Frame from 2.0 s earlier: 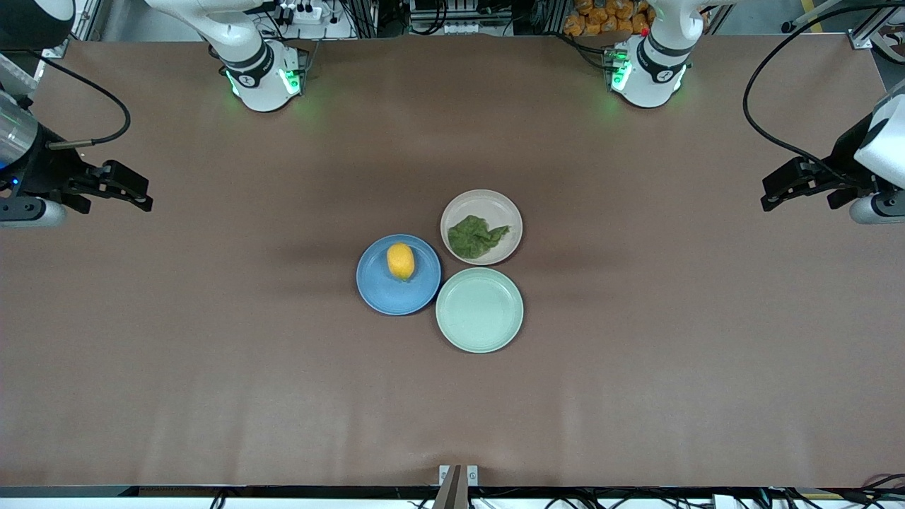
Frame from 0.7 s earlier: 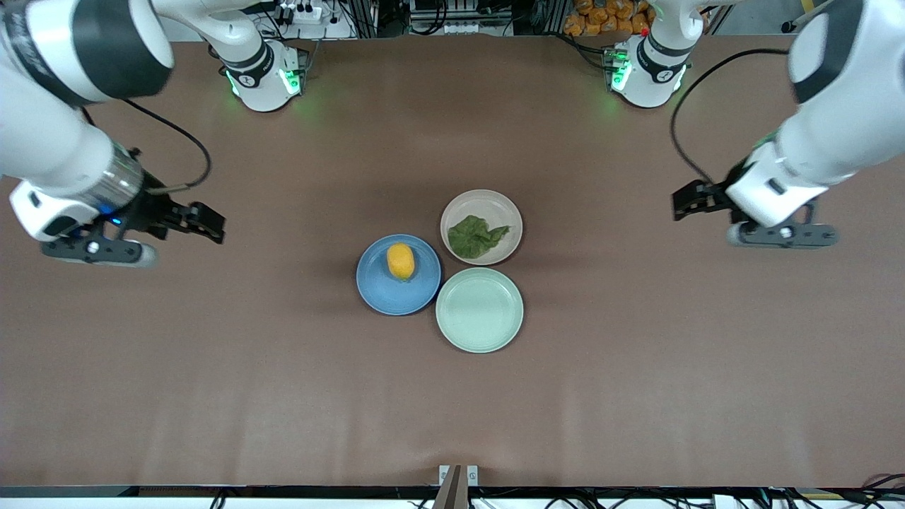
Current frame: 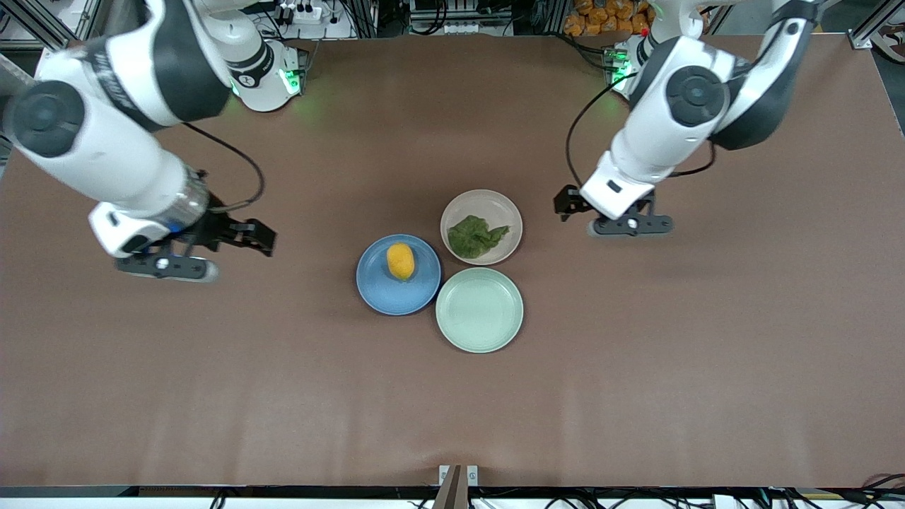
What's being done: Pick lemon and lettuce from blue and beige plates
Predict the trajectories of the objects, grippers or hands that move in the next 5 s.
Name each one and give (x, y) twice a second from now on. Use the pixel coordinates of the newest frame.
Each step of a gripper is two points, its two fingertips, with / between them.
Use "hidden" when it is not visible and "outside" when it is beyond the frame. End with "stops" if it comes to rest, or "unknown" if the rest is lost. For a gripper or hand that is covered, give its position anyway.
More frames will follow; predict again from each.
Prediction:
yellow lemon: (400, 260) (400, 260) (400, 260) (400, 260) (400, 260) (401, 261) (403, 263) (390, 268) (318, 280) (221, 282) (223, 277)
green lettuce leaf: (477, 236) (477, 236) (477, 236) (477, 236) (477, 236) (477, 236) (477, 236) (478, 238) (481, 242) (491, 249) (549, 270)
robot's left gripper: (564, 218)/(609, 217) (523, 212)/(564, 212) (493, 217)/(532, 219) (480, 223)/(517, 228) (469, 221)/(505, 228) (470, 232)/(505, 239) (472, 236)/(501, 241) (479, 239)/(493, 240) (484, 242)/(485, 242) (490, 240)/(491, 240) (533, 254)/(534, 253)
robot's right gripper: (220, 247)/(269, 251) (300, 265)/(345, 270) (361, 267)/(402, 266) (376, 272)/(415, 268) (383, 267)/(420, 264) (385, 264)/(422, 260) (393, 264)/(416, 261) (385, 270)/(410, 267) (303, 274)/(330, 269) (207, 283)/(228, 269) (211, 279)/(229, 265)

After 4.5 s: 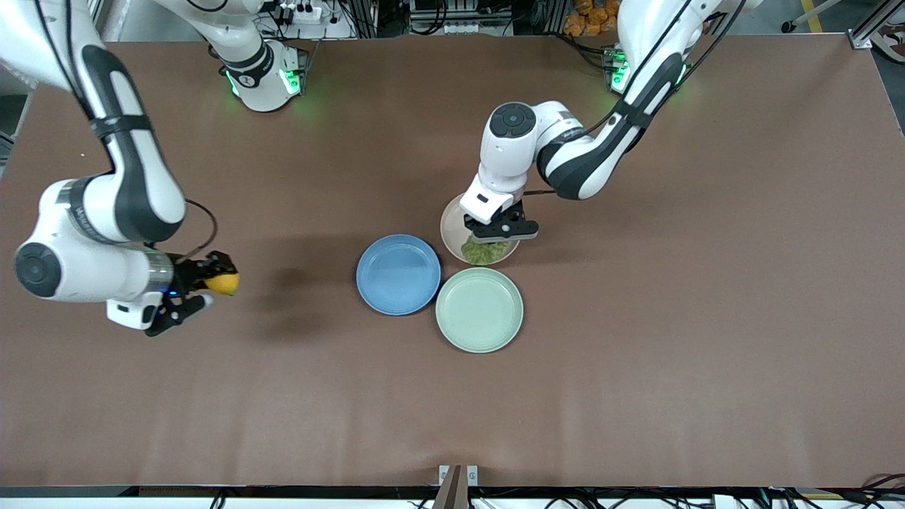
yellow lemon: (221, 283) (223, 278) (226, 273) (231, 269) stops
green lettuce leaf: (486, 247) (544, 269) (602, 290) (622, 297) (624, 305) stops
robot's left gripper: (488, 240)/(489, 240) (526, 250)/(527, 250) (619, 288)/(620, 288) (634, 294)/(636, 294) (635, 308)/(660, 303) (670, 305)/(719, 301) (696, 273)/(750, 269) (726, 251)/(782, 244) (760, 235)/(820, 231) (762, 228)/(823, 225) (758, 227)/(819, 224)
robot's right gripper: (211, 282)/(233, 269) (210, 280)/(228, 265) (219, 275)/(235, 261) (213, 278)/(237, 256) (176, 282)/(202, 256) (122, 264)/(171, 245) (67, 209)/(129, 198) (64, 218)/(126, 209) (68, 222)/(130, 214) (54, 234)/(117, 231) (60, 236)/(121, 232)

